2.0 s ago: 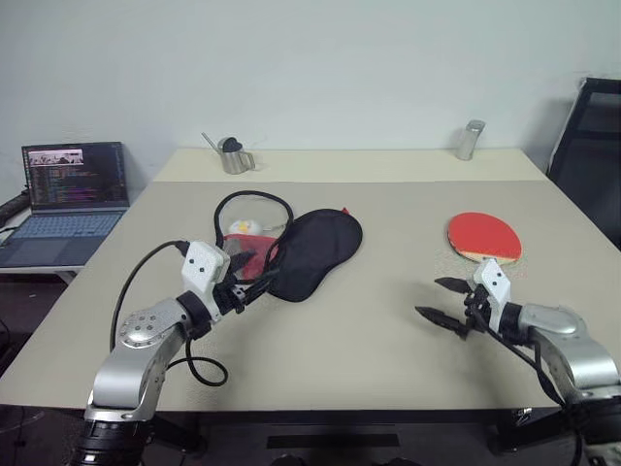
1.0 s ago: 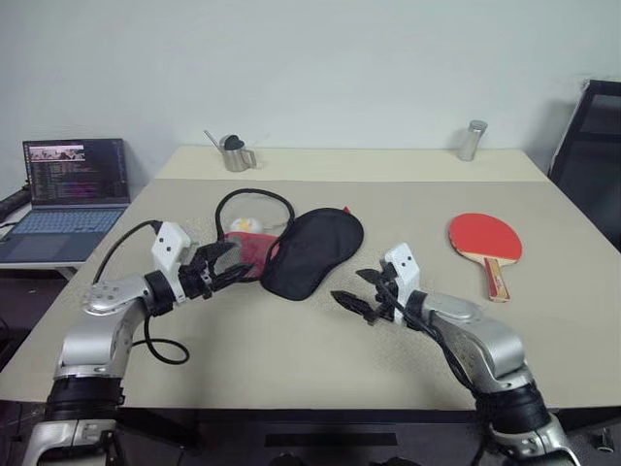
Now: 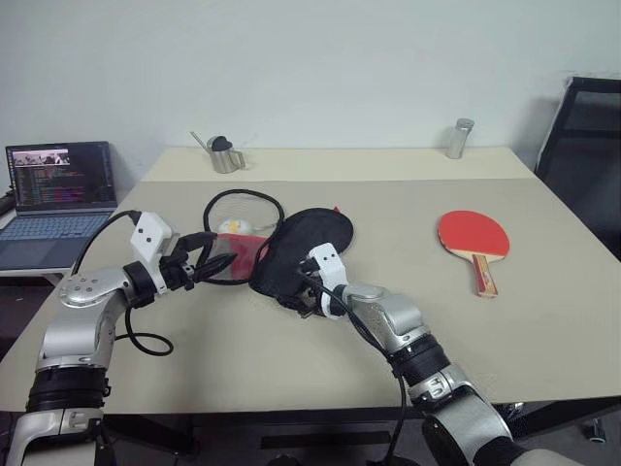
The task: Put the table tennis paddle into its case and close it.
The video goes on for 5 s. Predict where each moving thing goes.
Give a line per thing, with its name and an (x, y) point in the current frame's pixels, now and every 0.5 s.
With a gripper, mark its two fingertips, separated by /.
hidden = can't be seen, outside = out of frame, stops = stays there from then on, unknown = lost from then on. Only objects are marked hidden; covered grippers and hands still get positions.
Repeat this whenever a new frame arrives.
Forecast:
red and black paddle case: (278, 246) (277, 246) (276, 247) (286, 250) (304, 254) (324, 255) (344, 255) (343, 252) stops
white plush zipper charm: (235, 229) (235, 229) (235, 229) (237, 230) (248, 230) (268, 227) (286, 227) stops
left gripper: (216, 235)/(237, 254) (218, 233)/(238, 253) (219, 232)/(240, 252) (233, 224)/(252, 245) (248, 216)/(265, 238) (264, 209)/(281, 231) (277, 199)/(293, 222) (284, 198)/(299, 220) (286, 204)/(301, 227) (291, 218)/(306, 241) (292, 218)/(306, 241)
right gripper: (298, 272)/(276, 297) (299, 276)/(285, 291) (302, 281)/(299, 284) (333, 271)/(331, 275) (368, 263)/(366, 268) (392, 260)/(389, 266) (409, 264)/(406, 270) (405, 266)/(402, 273) (437, 236)/(404, 255) (482, 226)/(456, 248) (482, 254)/(462, 262)

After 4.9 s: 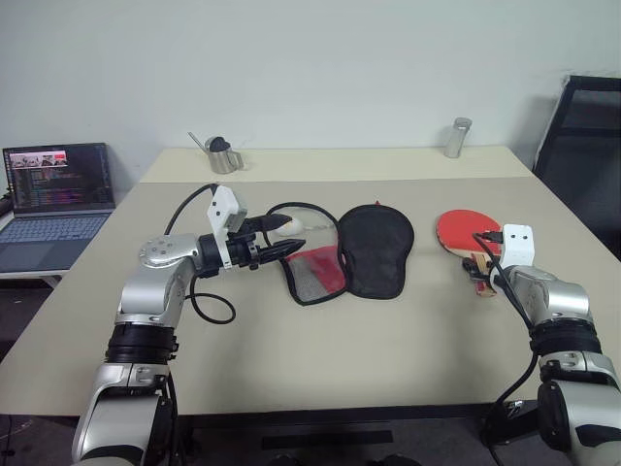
red table tennis paddle: (475, 244) (460, 242) (457, 243) (456, 249) (467, 233) (418, 213) (377, 223) (370, 234) (373, 237) stops
left gripper: (292, 218)/(306, 241) (292, 217)/(306, 240) (290, 215)/(303, 239) (284, 217)/(297, 241) (268, 217)/(283, 241) (263, 219)/(279, 242) stops
right gripper: (485, 252)/(463, 262) (472, 258)/(460, 263) (472, 259)/(462, 265) (475, 267)/(465, 272) (482, 250)/(474, 255) (434, 233)/(426, 237) (391, 244)/(382, 248) (384, 255)/(375, 258) (385, 257)/(375, 261) (384, 258)/(373, 262) (385, 247)/(360, 256)

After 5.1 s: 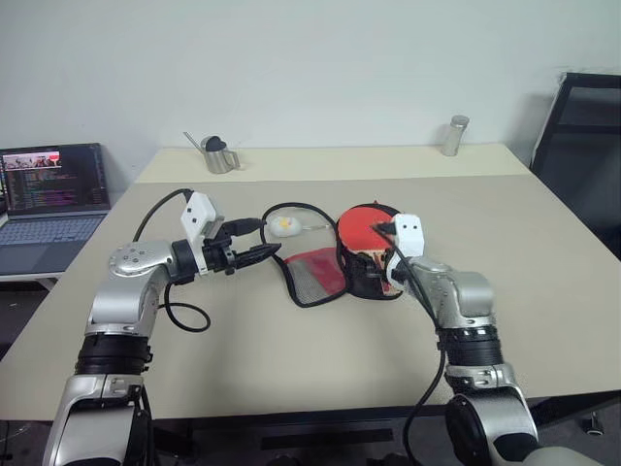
red and black paddle case: (339, 252) (339, 252) (339, 252) (339, 252) (339, 252) (339, 252) (339, 252) (339, 252) (373, 239) (375, 247) (375, 247)
left gripper: (266, 222)/(281, 245) (263, 226)/(278, 250) (261, 228)/(277, 250) (256, 232)/(272, 254) (247, 238)/(264, 259) (238, 244)/(256, 264) (239, 249)/(258, 263) (266, 256)/(282, 270) (334, 217)/(349, 236) (379, 234)/(396, 252) (309, 220)/(324, 238)
right gripper: (385, 245)/(358, 254) (405, 251)/(377, 275) (391, 266)/(367, 291) (389, 264)/(374, 281) (388, 260)/(378, 271) (386, 256)/(381, 261) (389, 244)/(385, 248) (394, 251)/(390, 255) (411, 250)/(408, 254) (431, 253)/(427, 257) (424, 239)/(406, 245)

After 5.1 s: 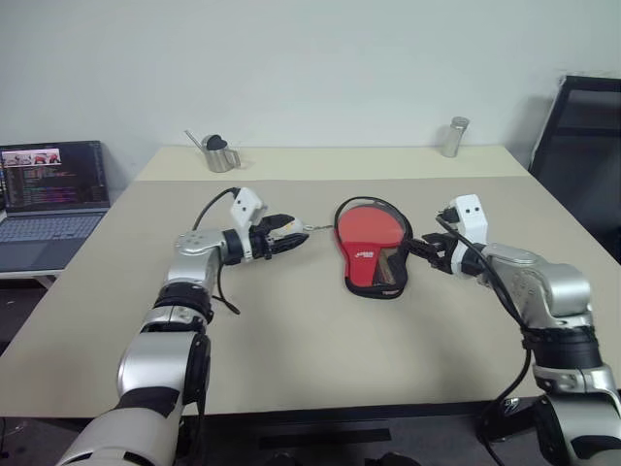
red table tennis paddle: (372, 242) (371, 242) (369, 241) (362, 241) (356, 243) (343, 273) (337, 305) (341, 314) stops
red and black paddle case: (375, 247) (374, 247) (372, 247) (365, 247) (358, 249) (345, 282) (340, 319) (343, 327) stops
white plush zipper charm: (287, 226) (287, 226) (286, 227) (280, 228) (275, 228) (280, 232) (287, 239) (292, 244) stops
left gripper: (295, 217)/(310, 235) (285, 217)/(300, 236) (286, 216)/(302, 234) (283, 223)/(298, 241) (267, 254)/(279, 273) (264, 291)/(273, 314) (272, 318)/(278, 345) (274, 326)/(275, 358) (275, 322)/(276, 354) (274, 305)/(279, 334) (271, 255)/(286, 277)
right gripper: (423, 236)/(402, 243) (417, 243)/(395, 248) (399, 255)/(384, 255) (384, 256)/(379, 256) (375, 260)/(371, 262) (363, 292)/(359, 294) (362, 328)/(358, 330) (368, 336)/(363, 338) (372, 329)/(362, 335) (385, 299)/(356, 317) (351, 278)/(324, 302)

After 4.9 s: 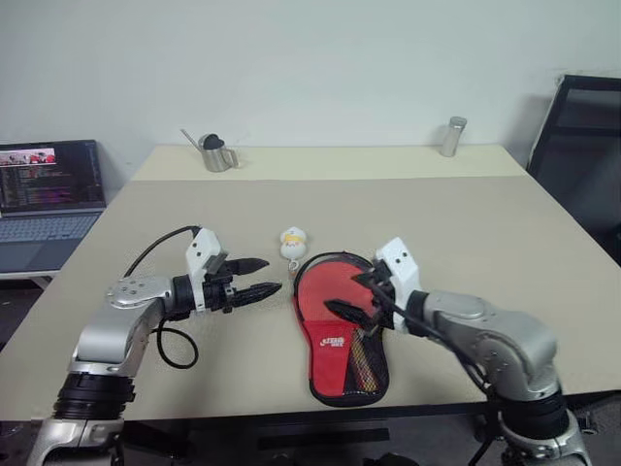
white plush zipper charm: (293, 244) (293, 244) (287, 244) (295, 244) (295, 243) (297, 226) (314, 227) (324, 228) hidden (384, 229) (422, 247)
left gripper: (270, 263)/(282, 285) (276, 224)/(301, 242) (281, 240)/(307, 251) (287, 244)/(311, 254) (293, 246)/(302, 249) (297, 229)/(305, 232) (312, 230)/(318, 234) (322, 231)/(328, 235) (344, 227)/(349, 232) (378, 232)/(381, 238) (415, 248)/(417, 255)
right gripper: (351, 278)/(324, 302) (349, 281)/(323, 300) (345, 283)/(319, 303) (347, 282)/(322, 300) (343, 286)/(318, 303) (343, 293)/(321, 308) (346, 296)/(324, 311) (347, 298)/(326, 314) stops

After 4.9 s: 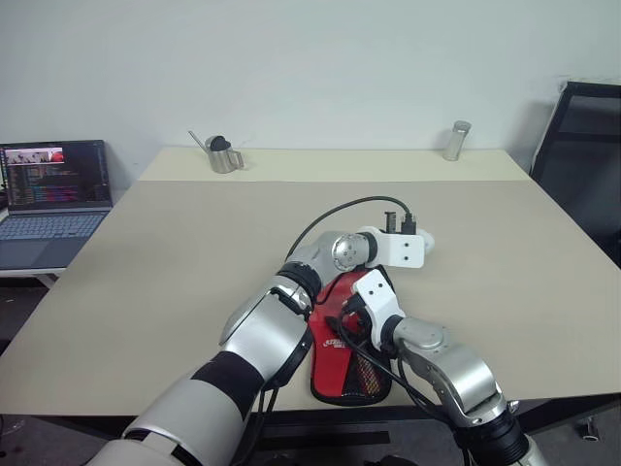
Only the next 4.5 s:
white plush zipper charm: (419, 244) (433, 262) (412, 258) (411, 259) (410, 259) (410, 259) (410, 259) (408, 260) (414, 262) (429, 305)
left gripper: (412, 245)/(414, 251) (426, 260)/(427, 267) (411, 236)/(421, 266) (355, 204)/(373, 235) (337, 220)/(352, 252) (348, 253)/(362, 290) (347, 259)/(361, 295) (352, 272)/(363, 307) (353, 277)/(363, 311) (355, 281)/(364, 316)
right gripper: (345, 301)/(324, 317) (343, 303)/(322, 319) (342, 303)/(319, 320) (346, 303)/(320, 325) (356, 274)/(328, 299) (414, 248)/(397, 283) (408, 250)/(405, 277) (405, 255)/(405, 270) (412, 259)/(412, 268) (432, 300)/(432, 309)

